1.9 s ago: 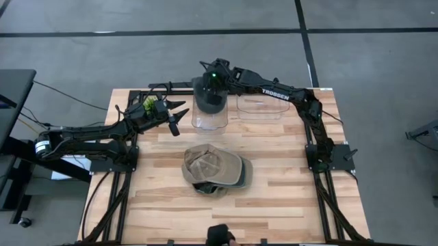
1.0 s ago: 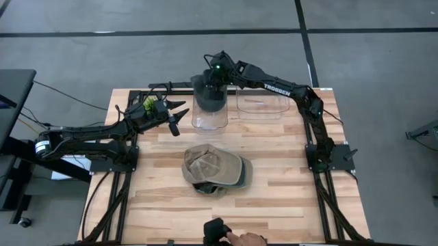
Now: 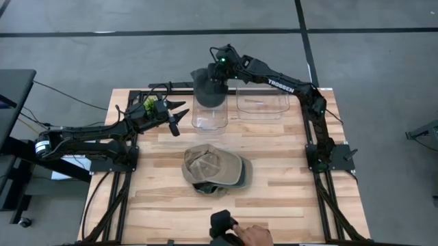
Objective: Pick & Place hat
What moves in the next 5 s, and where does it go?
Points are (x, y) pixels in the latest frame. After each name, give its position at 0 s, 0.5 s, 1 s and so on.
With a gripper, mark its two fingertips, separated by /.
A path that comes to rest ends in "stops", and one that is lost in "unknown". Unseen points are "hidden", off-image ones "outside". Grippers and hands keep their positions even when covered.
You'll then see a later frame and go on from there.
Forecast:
robot's left gripper: (187, 103)/(189, 109) (187, 103)/(189, 109) (187, 103)/(189, 109) (187, 103)/(189, 109) (187, 103)/(189, 109) (187, 103)/(190, 110) (190, 112)/(192, 118) (194, 133)/(195, 141) (193, 146)/(193, 154) (206, 157)/(205, 164) (210, 167)/(209, 174)
robot's right gripper: (212, 73)/(212, 72) (212, 78)/(212, 78) (216, 85)/(216, 84) (214, 91)/(214, 86) (213, 87)/(213, 77) (213, 73)/(215, 62) (226, 109)/(221, 102) (226, 119)/(222, 112) (226, 115)/(226, 104) (244, 129)/(250, 121) (232, 149)/(235, 140)

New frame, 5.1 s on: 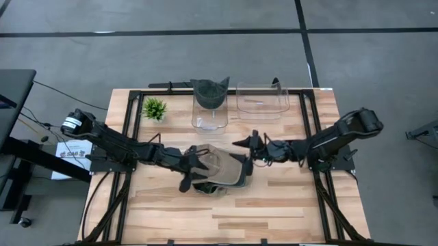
dark green cap: (218, 173) (218, 173) (218, 173) (218, 173) (218, 173) (218, 173) (218, 175) (223, 179) (233, 187) (241, 174) (250, 178)
tan cap: (212, 165) (212, 165) (212, 165) (212, 165) (212, 165) (212, 164) (213, 165) (218, 168) (225, 176) (219, 163) (220, 163)
tan cap: (222, 175) (222, 175) (222, 175) (222, 175) (222, 175) (222, 176) (221, 180) (224, 183) (231, 189) (233, 184) (233, 184)
robot's left gripper: (209, 170)/(207, 177) (207, 175)/(205, 182) (207, 175)/(205, 182) (205, 183)/(203, 190) stops
robot's right gripper: (229, 154)/(232, 144) (219, 182)/(219, 169) (226, 191)/(225, 185) (225, 188)/(226, 182) (228, 188)/(228, 182) (226, 185)/(226, 184) (225, 184)/(225, 184) (237, 194)/(237, 194) (249, 193)/(249, 192) (252, 178)/(252, 178) (265, 187)/(265, 187)

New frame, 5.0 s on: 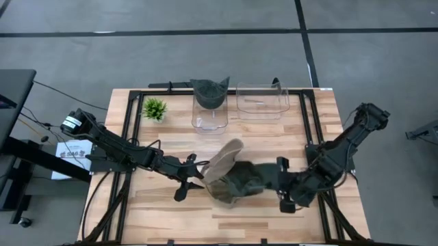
dark green cap: (250, 178) (257, 150) (263, 121) (251, 125) (225, 150) (227, 128) (224, 130) (224, 135) (224, 135) (224, 133) (224, 137)
tan cap: (220, 163) (214, 164) (208, 165) (205, 166) (205, 166) (205, 167) (207, 177) (202, 187) (207, 193) stops
tan cap: (233, 184) (233, 184) (233, 184) (233, 184) (233, 184) (233, 184) (237, 195) stops
robot's left gripper: (206, 181)/(204, 188) (206, 180)/(204, 187) (206, 180)/(204, 187) (206, 180)/(204, 187) (206, 180)/(204, 187) (207, 180)/(205, 187) (194, 161)/(191, 170) (206, 177)/(204, 185) (204, 178)/(201, 189) (203, 152)/(202, 163) (199, 125)/(202, 135)
robot's right gripper: (265, 187)/(265, 187) (264, 177)/(264, 176) (278, 151)/(279, 150) (263, 148)/(263, 148) (253, 158)/(253, 158) (252, 139)/(252, 139) (253, 145)/(253, 144) (254, 150)/(254, 150) (253, 150)/(253, 150) (252, 150)/(252, 150) (252, 155)/(252, 155)

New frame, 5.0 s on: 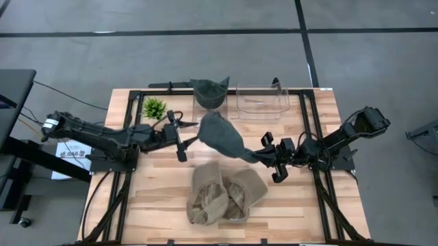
dark green cap: (224, 137) (225, 143) (225, 155) (225, 152) (225, 149) (223, 150) (221, 152) (220, 154) stops
robot's left gripper: (199, 125)/(202, 135) (210, 134)/(210, 146) (210, 163)/(204, 174) (209, 153)/(203, 164) (198, 154)/(192, 164) (194, 141)/(191, 153) (199, 126)/(201, 138) (198, 101)/(204, 112) (236, 102)/(240, 113) (244, 125)/(245, 137) (244, 119)/(245, 131)
robot's right gripper: (252, 155)/(252, 155) (252, 156)/(252, 156) (252, 156)/(252, 156) (252, 155)/(252, 155) (252, 155)/(252, 155) (251, 156)/(251, 156) (247, 159)/(247, 159) stops

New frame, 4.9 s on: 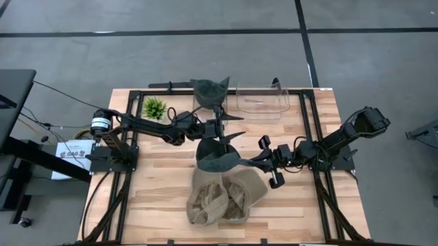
robot's left gripper: (244, 121)/(245, 132) (255, 121)/(256, 132) (261, 121)/(262, 133) (247, 109)/(248, 121) (209, 126)/(207, 138) (192, 138)/(189, 149) (190, 130)/(188, 142) (202, 141)/(198, 153) (210, 154)/(206, 165) (205, 167)/(199, 177) (192, 146)/(189, 159)
robot's right gripper: (249, 162)/(248, 162) (244, 164)/(244, 163) (245, 167)/(245, 167) (246, 168)/(246, 168) (250, 170)/(250, 170) (255, 153)/(255, 153) (255, 156)/(254, 156) (254, 158)/(254, 158) (258, 161)/(258, 161) (260, 164)/(260, 164) (255, 167)/(255, 167)

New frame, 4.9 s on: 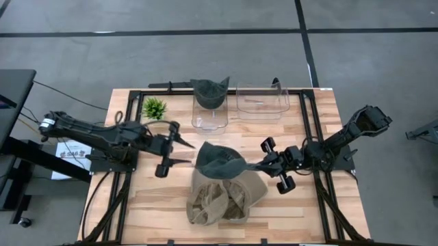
dark green cap: (222, 161) (221, 162) (220, 162) (219, 159) (218, 156) (218, 156) (219, 156) (219, 156) (220, 156) (215, 169) (217, 165)
robot's left gripper: (195, 150)/(192, 162) (196, 151)/(193, 163) (201, 163)/(196, 174) (199, 168)/(193, 179) (202, 168)/(196, 178) (205, 166)/(199, 177) (205, 164)/(201, 173) (203, 168)/(203, 169) (204, 167)/(203, 169) (204, 167)/(203, 169) (206, 160)/(205, 162)
robot's right gripper: (257, 166)/(256, 166) (251, 166)/(250, 166) (249, 164)/(249, 164) (248, 163)/(248, 162) (248, 161)/(248, 160) (248, 161)/(247, 161) (247, 162)/(247, 161) (247, 162)/(247, 161) (247, 163)/(246, 161) (246, 166)/(244, 160) (246, 167)/(244, 160)

